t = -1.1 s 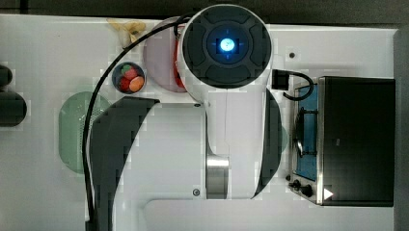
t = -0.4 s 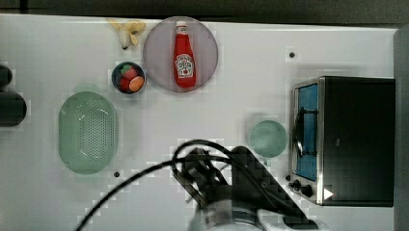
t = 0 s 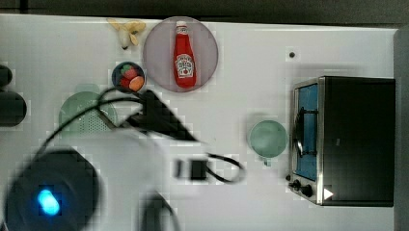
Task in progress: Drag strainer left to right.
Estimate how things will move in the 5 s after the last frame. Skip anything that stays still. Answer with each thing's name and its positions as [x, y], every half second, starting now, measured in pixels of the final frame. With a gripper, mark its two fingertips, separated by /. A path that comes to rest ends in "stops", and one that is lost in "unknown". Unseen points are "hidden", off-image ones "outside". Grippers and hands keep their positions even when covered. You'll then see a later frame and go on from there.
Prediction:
green oval strainer: [88, 131] [88, 131] [88, 131] [88, 131] [95, 131] [103, 131] [117, 132] [153, 128] [181, 126] [204, 128] [214, 131]
gripper: [182, 164]/[151, 129] [98, 165]/[78, 135] [74, 166]/[64, 137] [100, 160]/[97, 134] [124, 149]/[125, 123] [125, 148]/[125, 123] [142, 152]/[143, 126] [173, 146]/[176, 121] [206, 146]/[208, 121] [223, 147]/[224, 122] [235, 150]/[232, 124]

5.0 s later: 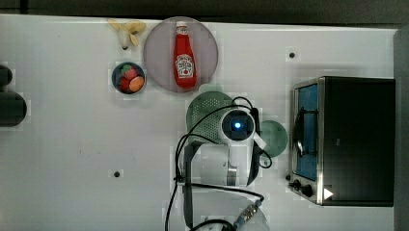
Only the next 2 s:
gripper: [234, 149]/[232, 123] [235, 141]/[220, 117] [245, 146]/[222, 114] [239, 171]/[207, 132] [246, 178]/[213, 139]

